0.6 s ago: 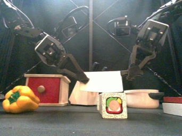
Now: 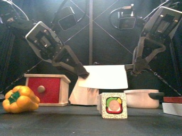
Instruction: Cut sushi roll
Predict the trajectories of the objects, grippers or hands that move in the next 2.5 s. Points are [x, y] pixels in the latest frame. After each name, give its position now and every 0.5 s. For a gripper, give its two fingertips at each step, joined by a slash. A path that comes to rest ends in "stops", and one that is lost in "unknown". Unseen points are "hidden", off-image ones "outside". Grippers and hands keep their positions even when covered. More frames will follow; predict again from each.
toy cleaver with white blade and black handle: [106, 76] [107, 76] [107, 80] [107, 87] [107, 97] [106, 99]
left gripper: [87, 76]/[86, 76] [87, 76]/[86, 75] [87, 79]/[86, 79] [87, 87]/[86, 86] [87, 97]/[86, 96] [86, 99]/[85, 98]
right gripper: [136, 74]/[133, 73] [138, 75]/[136, 75] [140, 79]/[137, 79] [141, 87]/[138, 86] [141, 96]/[139, 95] [138, 98]/[136, 97]

